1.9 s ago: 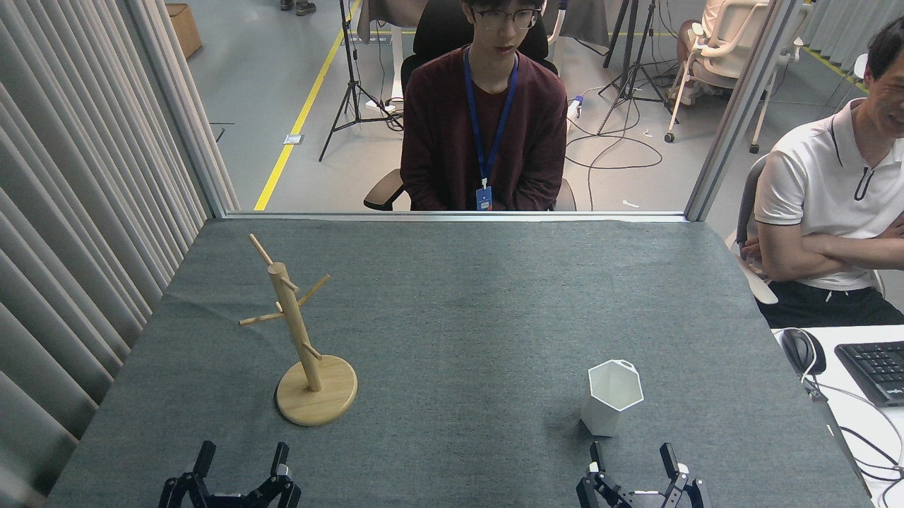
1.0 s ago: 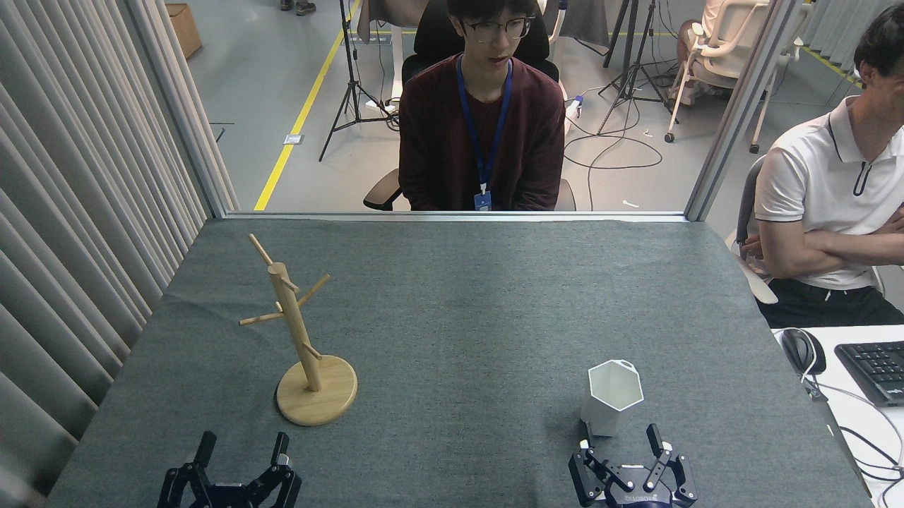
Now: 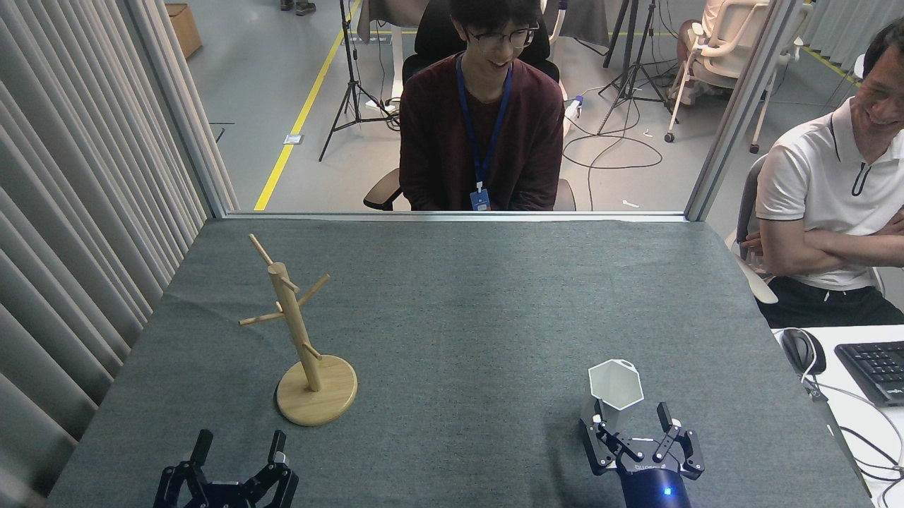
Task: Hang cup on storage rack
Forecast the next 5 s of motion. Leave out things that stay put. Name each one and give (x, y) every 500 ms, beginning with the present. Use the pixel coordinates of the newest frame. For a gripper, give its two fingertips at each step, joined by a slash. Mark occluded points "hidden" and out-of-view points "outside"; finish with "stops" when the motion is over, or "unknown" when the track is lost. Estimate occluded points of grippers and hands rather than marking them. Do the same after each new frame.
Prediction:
white hexagonal cup: (612, 397) (610, 391) (609, 392) (603, 390) (621, 385) (487, 375) (403, 386) (380, 406) (358, 430) (352, 445) (354, 445)
robot's left gripper: (211, 429)/(278, 428) (209, 429)/(275, 428) (208, 429)/(275, 428) (202, 429)/(269, 428) (242, 424)/(307, 430) (324, 417)/(384, 439) (348, 435)/(409, 463) (347, 434)/(408, 462) (344, 429)/(405, 457) (348, 427)/(402, 452) (365, 426)/(390, 437)
robot's right gripper: (656, 403)/(599, 402) (647, 391)/(591, 390) (636, 385)/(582, 384) (619, 372)/(581, 372) (634, 367)/(596, 368) (491, 348)/(449, 366) (403, 359)/(359, 386) (399, 381)/(352, 408) (370, 406)/(322, 438) (364, 419)/(314, 450) (380, 419)/(309, 462)

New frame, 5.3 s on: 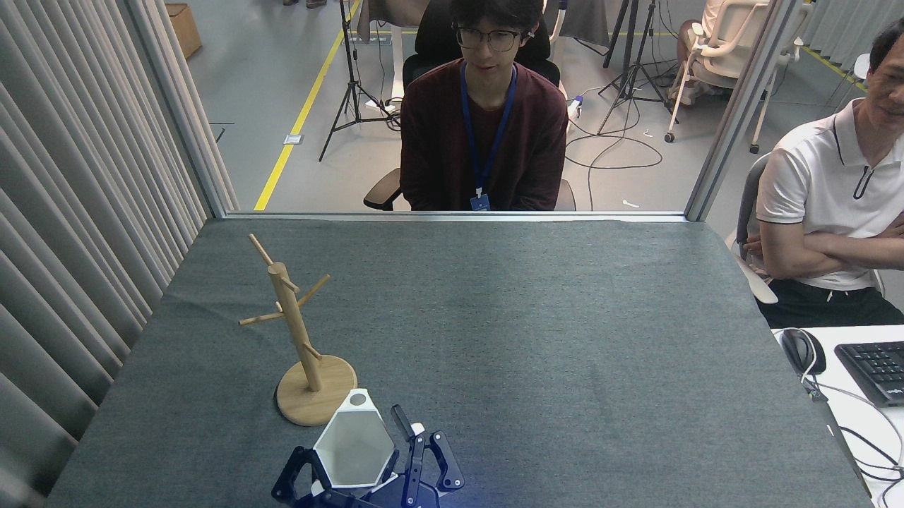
white hexagonal cup: (355, 445) (324, 440) (270, 428) (245, 397) (230, 365) (240, 357) (255, 350) (264, 352) (274, 352) stops
robot's left gripper: (363, 424)/(389, 436) (347, 422)/(373, 433) (276, 408)/(301, 413) (220, 367)/(247, 367) (210, 352)/(236, 351) (220, 344)/(245, 345) (234, 337)/(258, 340) (224, 341)/(284, 350) (234, 346)/(293, 357) (223, 385)/(283, 394) (204, 425)/(269, 420)
robot's right gripper: (386, 407)/(312, 450) (580, 373)/(512, 381) (644, 421)/(579, 425) (644, 428)/(579, 431) (643, 424)/(578, 427) (645, 422)/(580, 424) (648, 421)/(583, 423) (658, 422)/(593, 423) (658, 423)/(593, 424) (658, 423)/(593, 423) (663, 433)/(598, 434)

